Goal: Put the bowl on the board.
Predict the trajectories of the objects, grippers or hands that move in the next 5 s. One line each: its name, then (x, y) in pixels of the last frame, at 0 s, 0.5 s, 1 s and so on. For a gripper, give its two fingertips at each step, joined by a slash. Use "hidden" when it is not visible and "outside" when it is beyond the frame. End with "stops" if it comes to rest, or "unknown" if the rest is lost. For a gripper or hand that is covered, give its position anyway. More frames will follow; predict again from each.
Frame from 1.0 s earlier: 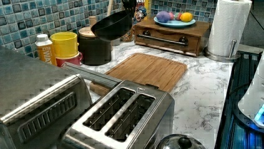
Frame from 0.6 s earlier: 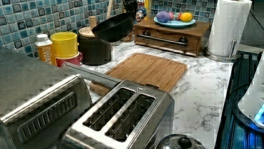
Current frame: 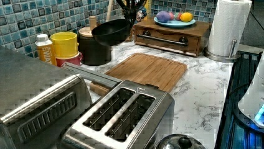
black bowl: (111, 32) (141, 46) (154, 50) (156, 51) (156, 52) (158, 55) stops
robot gripper: (128, 27)/(131, 27) (156, 41)/(159, 41) (169, 47)/(172, 47) (170, 48)/(173, 48) (168, 51)/(174, 52) (166, 55)/(179, 58) stops

